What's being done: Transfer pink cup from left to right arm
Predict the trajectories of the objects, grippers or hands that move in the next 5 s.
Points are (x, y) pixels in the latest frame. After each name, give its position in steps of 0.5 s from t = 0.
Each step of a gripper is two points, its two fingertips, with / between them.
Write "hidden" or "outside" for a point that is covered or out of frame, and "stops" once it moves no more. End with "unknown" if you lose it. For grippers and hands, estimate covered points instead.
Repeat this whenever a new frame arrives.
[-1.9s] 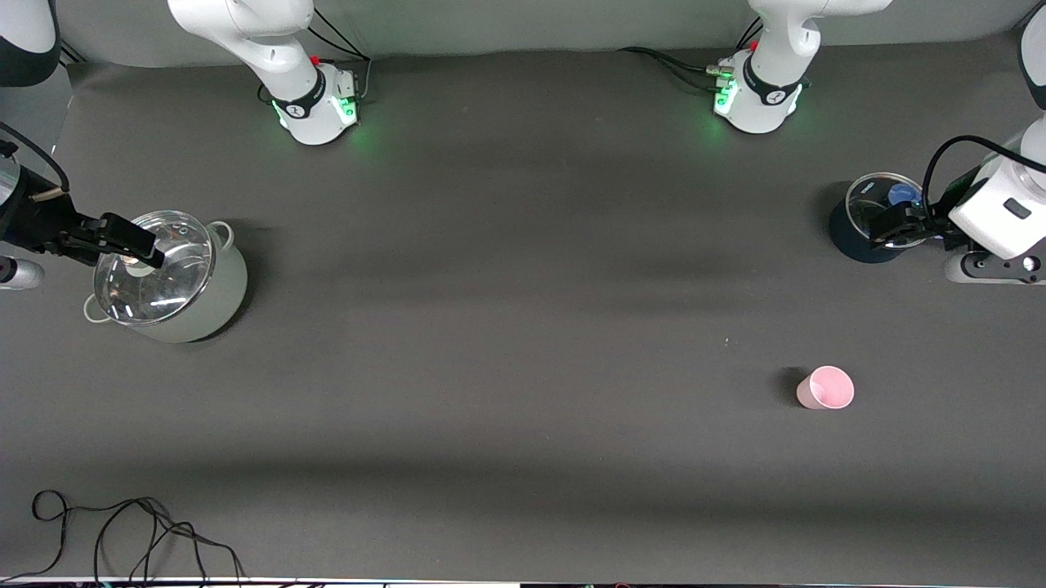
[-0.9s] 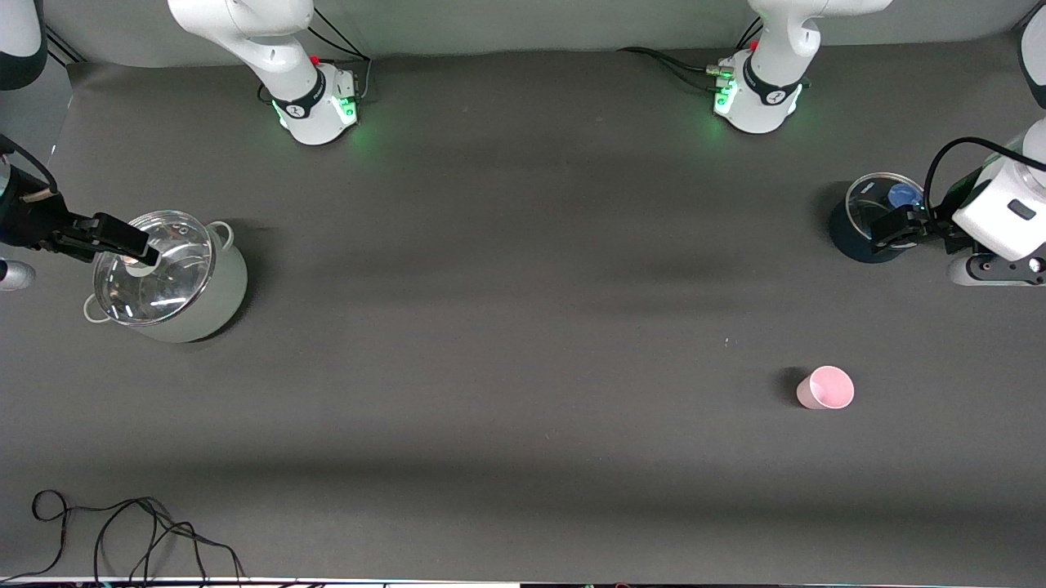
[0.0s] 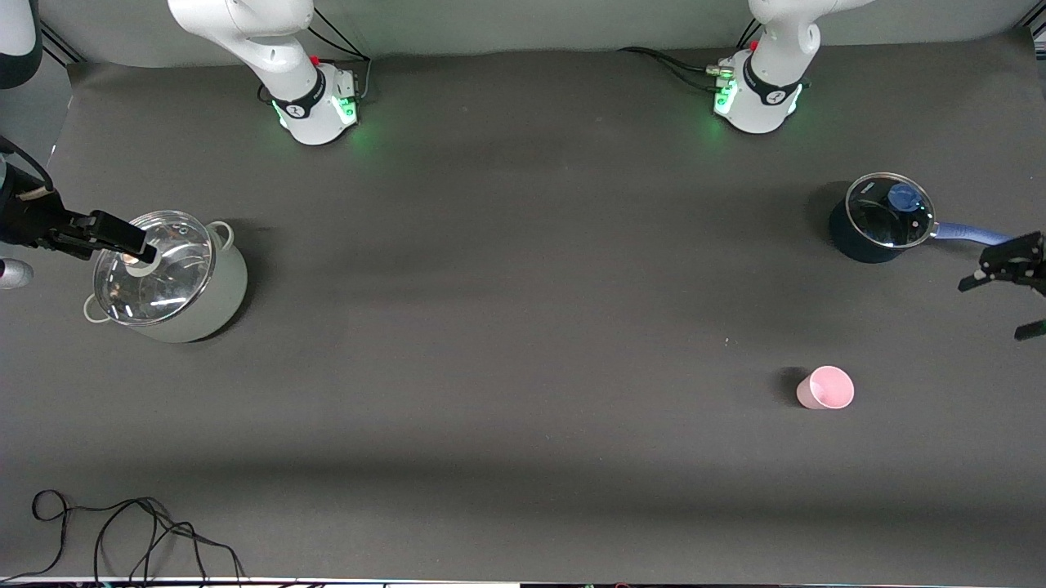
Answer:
pink cup: (825, 389) (825, 389) (825, 389) (825, 389) (825, 389) (825, 389) (825, 389) (825, 389) (826, 390) (828, 393) (844, 404)
robot's left gripper: (961, 287)/(1014, 332) (955, 321)/(988, 370) (931, 324)/(951, 373) (894, 329)/(911, 375) (867, 348)/(889, 391) (844, 366)/(867, 409) (822, 375)/(844, 417) (805, 376)/(827, 418) (801, 380)/(822, 418) (800, 386)/(816, 415) (814, 393)/(830, 424)

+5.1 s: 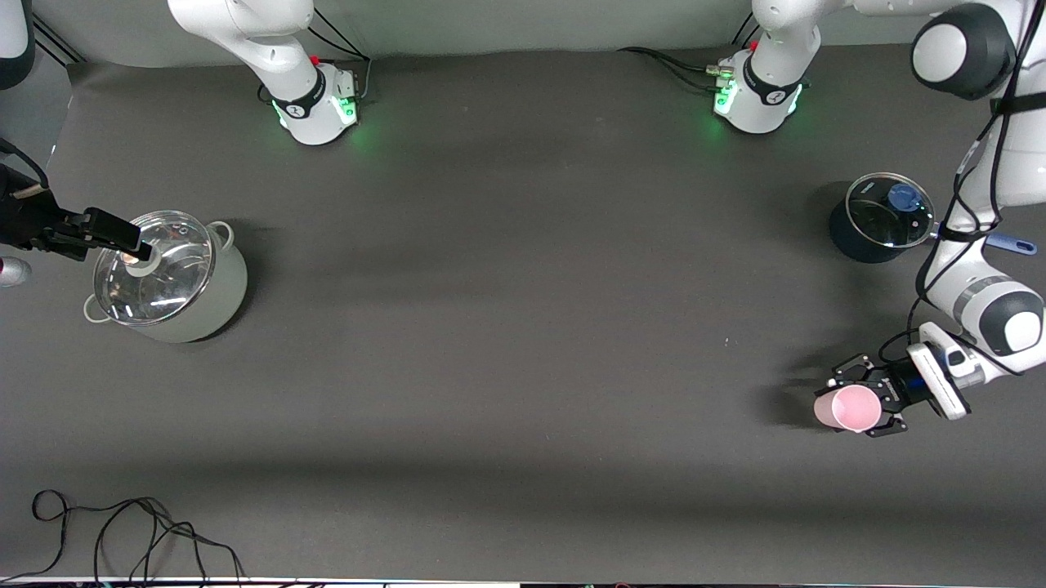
pink cup: (850, 408) (809, 409) (704, 362) (583, 313) (505, 256) (494, 244) (484, 233) stops
robot's left gripper: (817, 397)/(834, 429) (776, 395)/(794, 431) (678, 339)/(694, 380) (554, 299)/(574, 338) (477, 240)/(499, 277) (467, 228)/(489, 264) stops
robot's right gripper: (88, 254)/(146, 254) (89, 253)/(148, 252) (92, 253)/(150, 253) (92, 253)/(150, 253) (115, 243)/(163, 260) (132, 237)/(172, 264) (210, 214)/(242, 252) (311, 202)/(343, 245) (390, 201)/(426, 243) (424, 187)/(464, 225) (454, 189)/(495, 223)

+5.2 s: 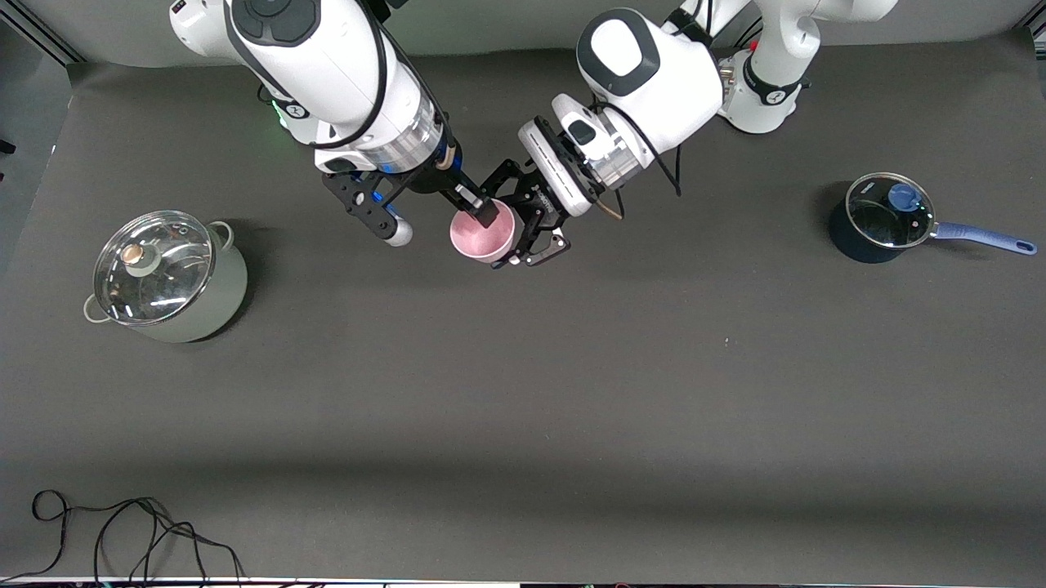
pink cup: (484, 232) (483, 231) (480, 231) (432, 258) (358, 291) (251, 313) (218, 330) (245, 335) (259, 334) (273, 333) (284, 332)
robot's left gripper: (468, 229)/(491, 265) (467, 227)/(489, 264) (468, 228)/(492, 265) (473, 224)/(507, 274) (527, 282)/(563, 329) (620, 300)/(641, 348) (711, 253)/(724, 298) (806, 232)/(835, 270) (864, 221)/(917, 244) (918, 207)/(985, 211) (892, 228)/(959, 229)
robot's right gripper: (461, 197)/(489, 221) (470, 216)/(473, 219) (470, 217)/(473, 220) (433, 245)/(434, 247) (341, 287)/(344, 288) (232, 314)/(234, 314) (197, 331)/(200, 331) (228, 336)/(230, 336) (256, 333)/(258, 334) (265, 329)/(267, 329) (255, 331)/(274, 331)

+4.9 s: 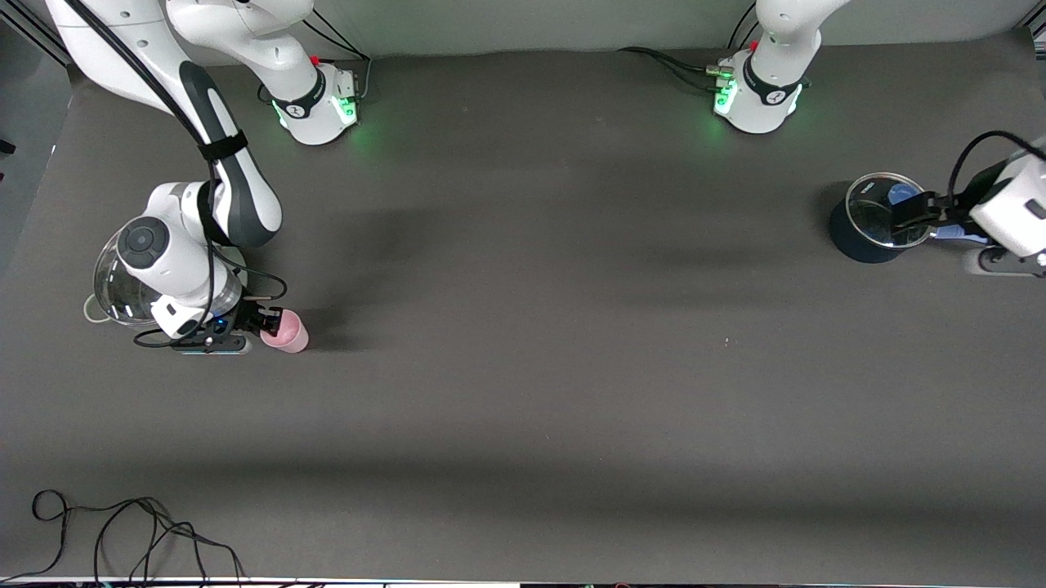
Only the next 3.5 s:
robot's left gripper: (895, 227)/(962, 228) (909, 231)/(977, 230) (884, 233)/(952, 237) (879, 241)/(946, 246) (868, 249)/(934, 254) stops
robot's right gripper: (259, 331)/(272, 331) (224, 318)/(257, 318) (145, 282)/(190, 283) (43, 243)/(103, 248) (49, 248)/(109, 253) (44, 246)/(104, 252) (40, 240)/(101, 245) (49, 235)/(109, 239)

